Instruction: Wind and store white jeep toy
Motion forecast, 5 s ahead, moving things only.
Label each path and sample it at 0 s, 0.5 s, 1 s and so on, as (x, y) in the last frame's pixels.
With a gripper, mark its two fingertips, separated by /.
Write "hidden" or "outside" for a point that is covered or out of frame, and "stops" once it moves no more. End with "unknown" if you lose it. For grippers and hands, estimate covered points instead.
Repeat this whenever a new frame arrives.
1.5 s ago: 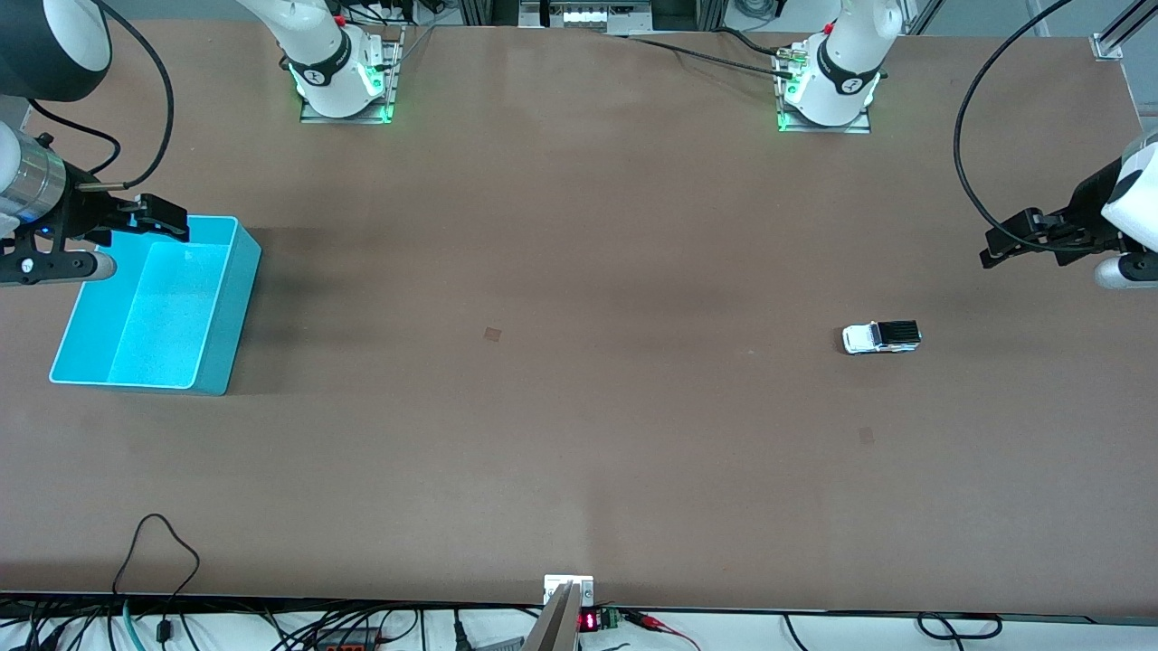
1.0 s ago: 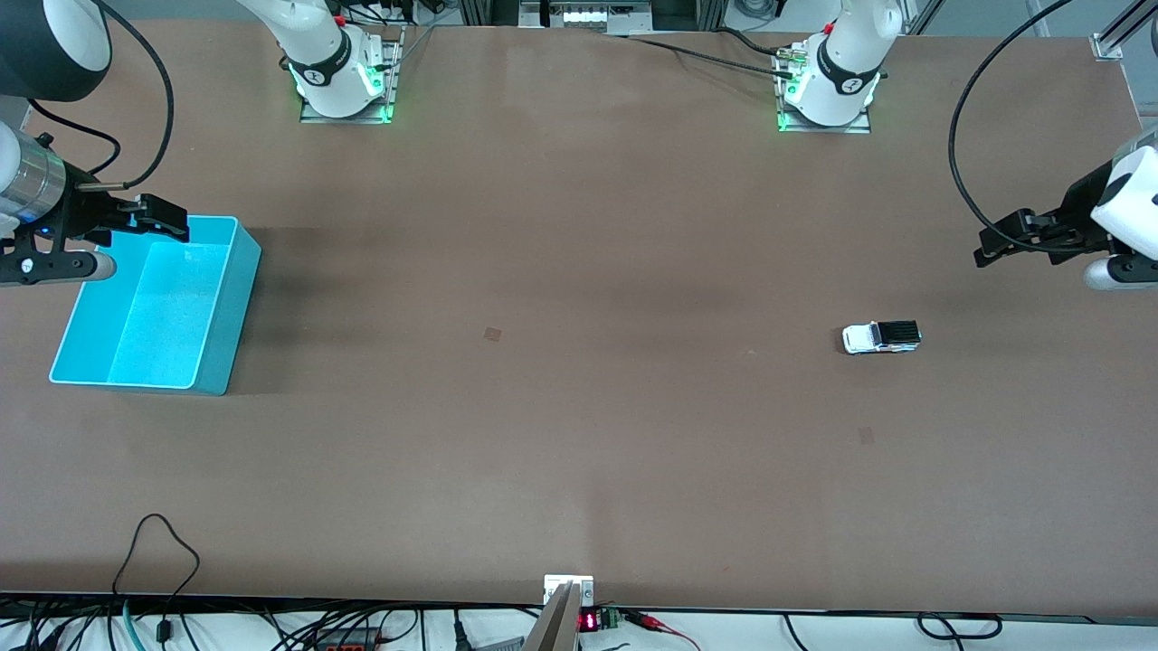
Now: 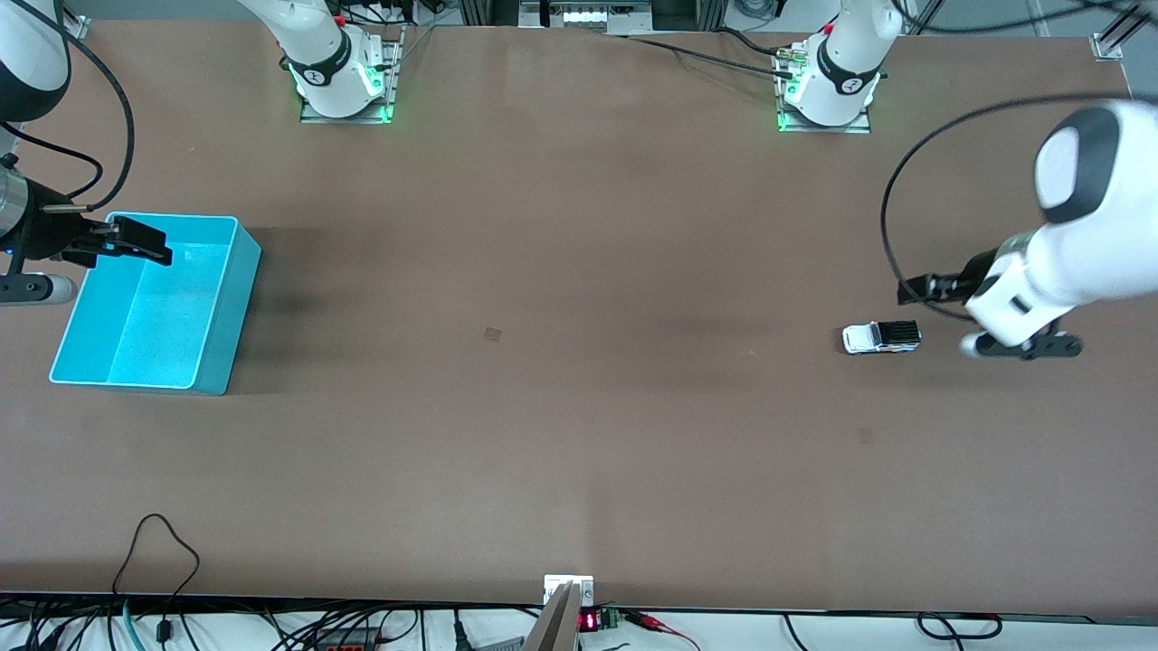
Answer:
robot's left gripper: (902, 298)/(959, 298) (879, 310)/(929, 328) (897, 308)/(930, 350) (896, 306)/(908, 354) (897, 308)/(905, 354) (893, 311)/(901, 356) (897, 308)/(904, 353) (886, 307)/(890, 352) stops
robot's right gripper: (96, 260)/(165, 258) (81, 260)/(152, 257) (77, 255)/(149, 252) (79, 245)/(151, 241) stops

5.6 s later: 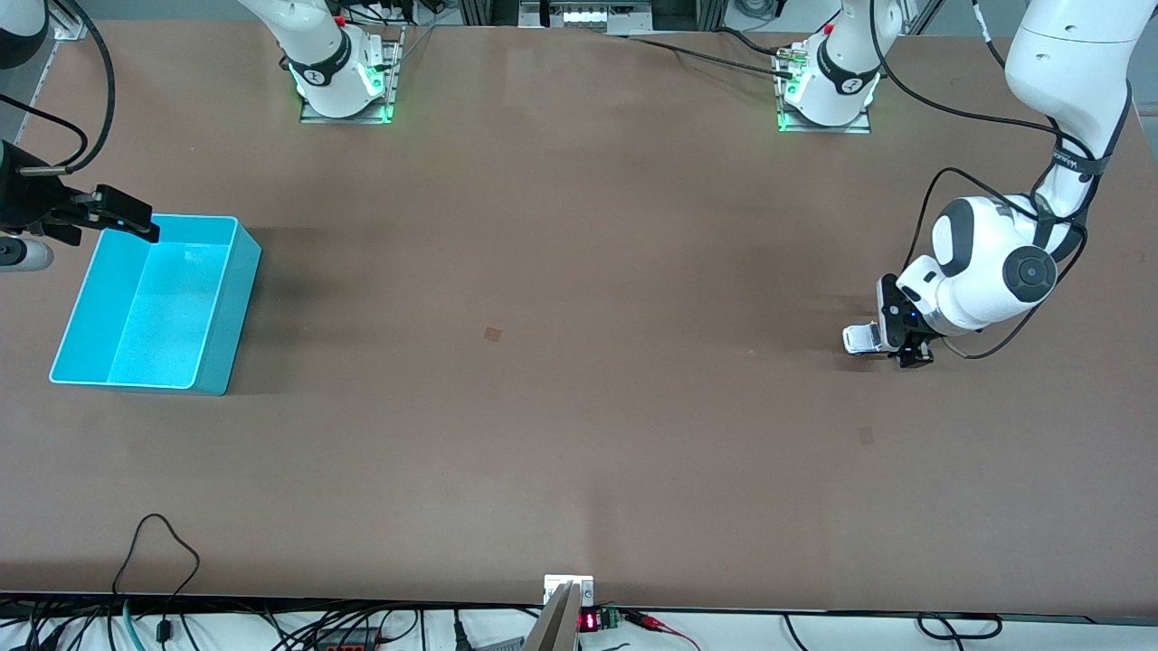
white jeep toy: (881, 336) (883, 338) (884, 339) (884, 340) (890, 340) (902, 339) (914, 338) (926, 336) (935, 336) (946, 335) (956, 335)
robot's left gripper: (888, 313)/(892, 354) (888, 325)/(891, 350) (889, 328)/(891, 353) (889, 328)/(892, 353) (895, 327)/(898, 352) (903, 327)/(906, 352) (918, 326)/(922, 351) (929, 325)/(934, 350) (940, 325)/(944, 349) (954, 324)/(957, 349) (962, 324)/(966, 349)

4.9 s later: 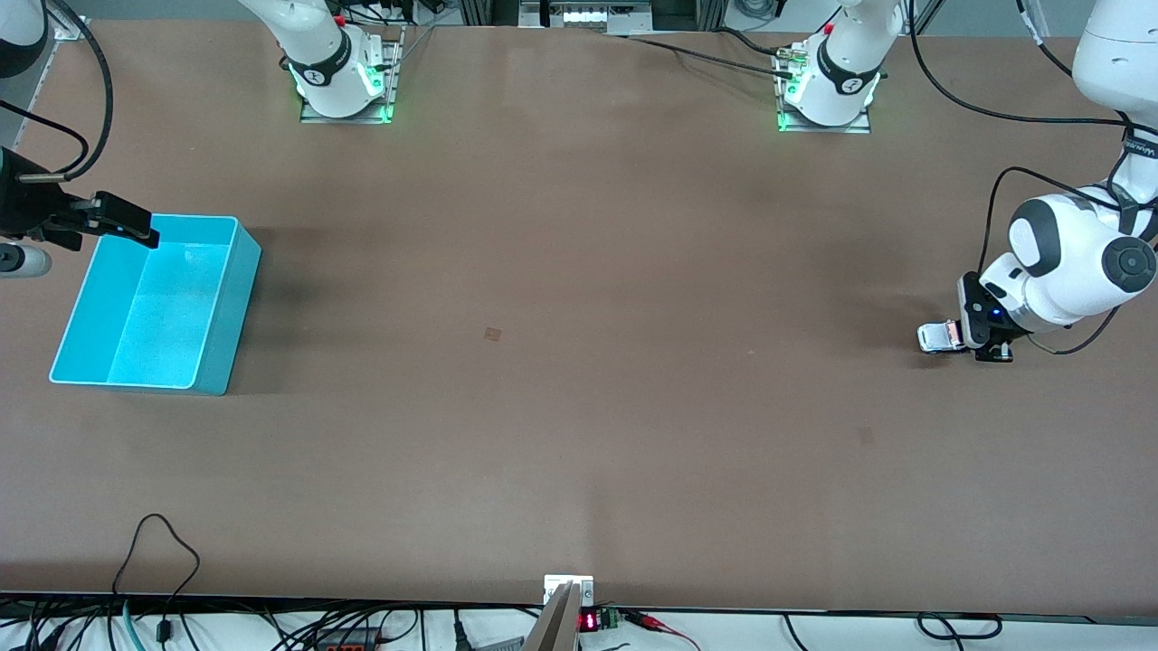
white jeep toy: (955, 335) (961, 335) (964, 335) (941, 336) (888, 338) (826, 338) (758, 339) (687, 340) (627, 340) (580, 341) (533, 342)
robot's left gripper: (961, 324)/(965, 349) (967, 324)/(971, 349) (971, 323)/(974, 349) (970, 311)/(969, 359) (960, 311)/(956, 360) (946, 313)/(939, 362) (936, 314)/(927, 363) (928, 314)/(918, 363) stops

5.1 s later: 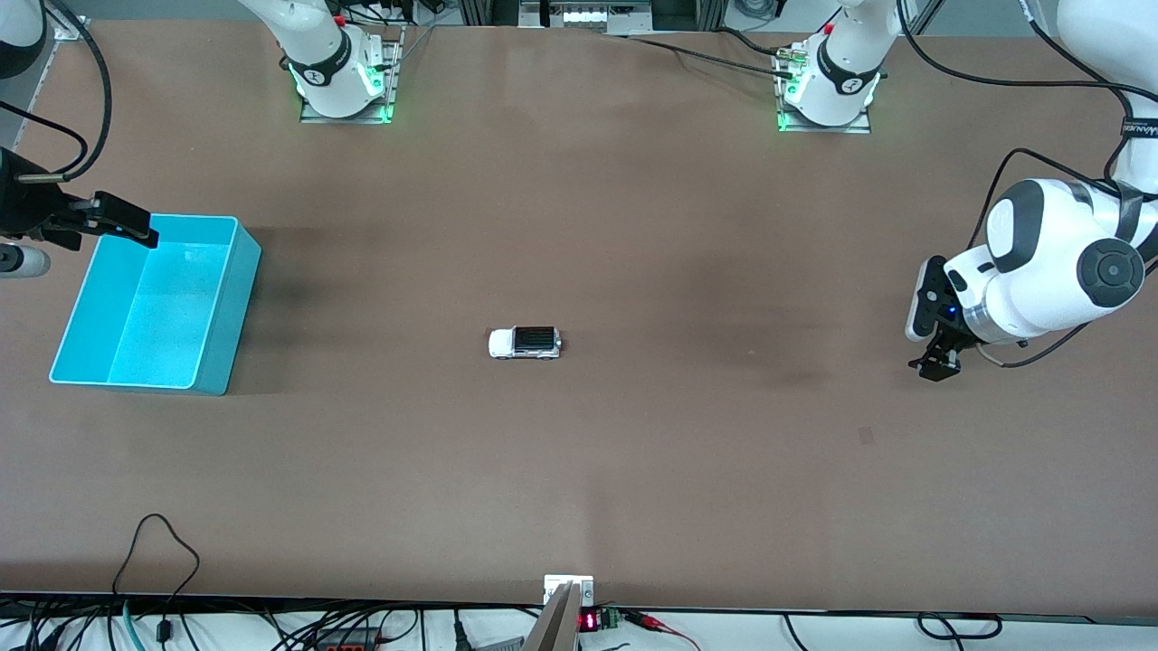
robot's left gripper: (925, 315)/(914, 363) (924, 315)/(914, 363) (909, 315)/(917, 366) (893, 328)/(930, 368) (903, 339)/(952, 366) (929, 338)/(986, 351) (959, 338)/(1021, 341) (978, 317)/(1044, 312) (993, 306)/(1060, 299) stops
robot's right gripper: (82, 243)/(152, 241) (96, 252)/(164, 249) (140, 256)/(202, 244) (215, 282)/(263, 246) (329, 282)/(352, 233) (434, 300)/(444, 253) (474, 329)/(480, 281) (506, 346)/(509, 300) (505, 354)/(508, 309) (511, 358)/(513, 314) (512, 353)/(514, 325)

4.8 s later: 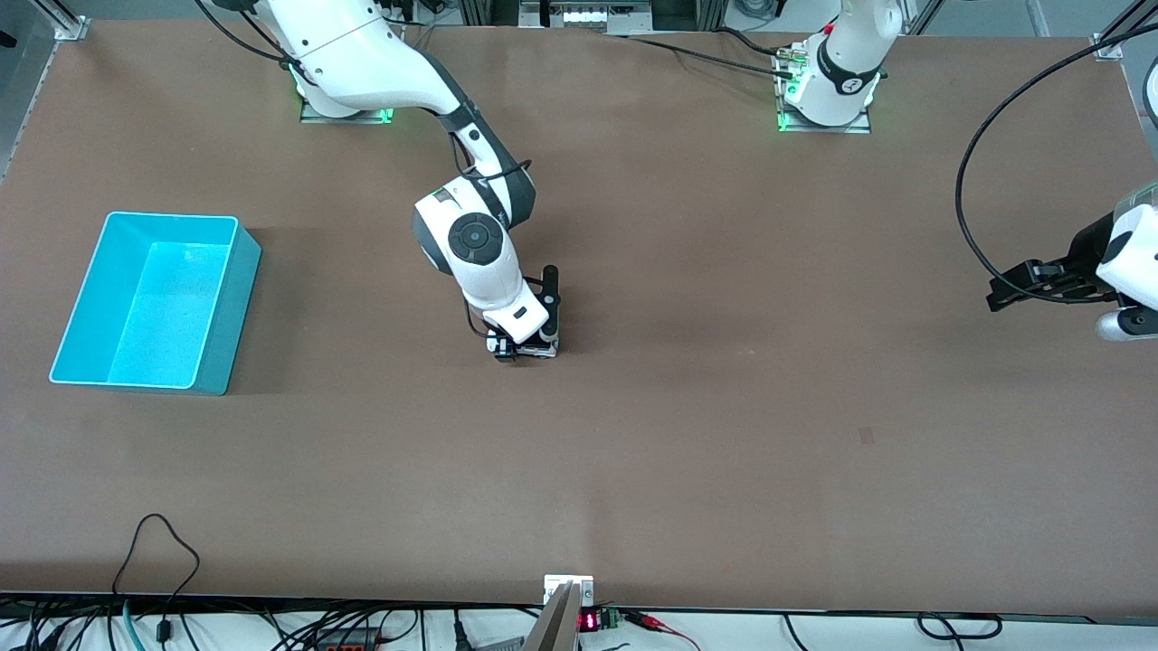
white jeep toy: (523, 342) (519, 347) (446, 366) (349, 368) (215, 339) (134, 312) (128, 305) (132, 302) (148, 306) (155, 297) (162, 292)
robot's left gripper: (993, 304)/(1060, 297) (995, 304)/(1063, 297) (1009, 307)/(1077, 299) (1004, 299)/(1072, 291) (992, 295)/(1061, 290) (993, 295)/(1063, 289) (994, 295)/(1064, 289) (994, 289)/(1066, 287) (997, 286)/(1069, 284) (996, 270)/(1068, 268) (995, 268)/(1067, 266)
robot's right gripper: (512, 354)/(513, 323) (507, 358)/(510, 330) (433, 386)/(446, 357) (319, 370)/(342, 341) (181, 340)/(212, 314) (92, 297)/(125, 278) (98, 290)/(128, 275) (110, 295)/(140, 281) (127, 298)/(160, 287) (139, 279)/(173, 272) (139, 282)/(173, 277)

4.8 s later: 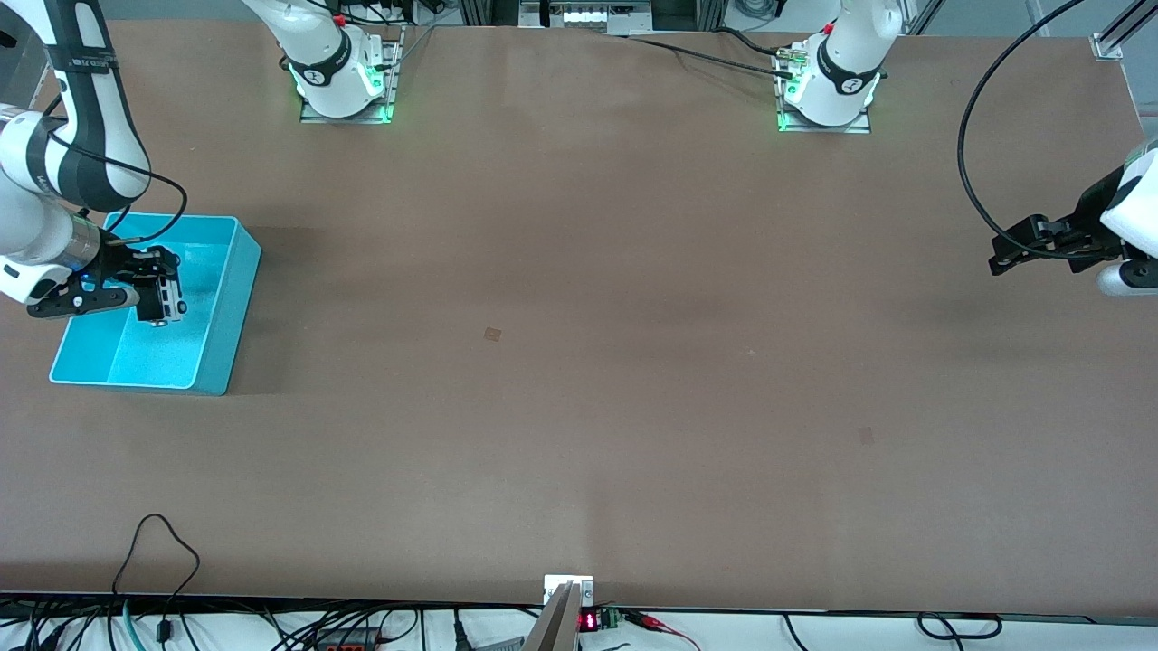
white jeep toy: (159, 291) (166, 294) (174, 297) (179, 295) (185, 295) stops
robot's right gripper: (138, 281)/(173, 275) (141, 287)/(174, 283) (154, 290)/(186, 286) (162, 284)/(192, 281) (164, 286)/(195, 283) (166, 287)/(198, 283) (157, 287)/(205, 281) (149, 293)/(198, 287) (119, 290)/(174, 282) (72, 257)/(138, 244) (63, 214)/(136, 207)

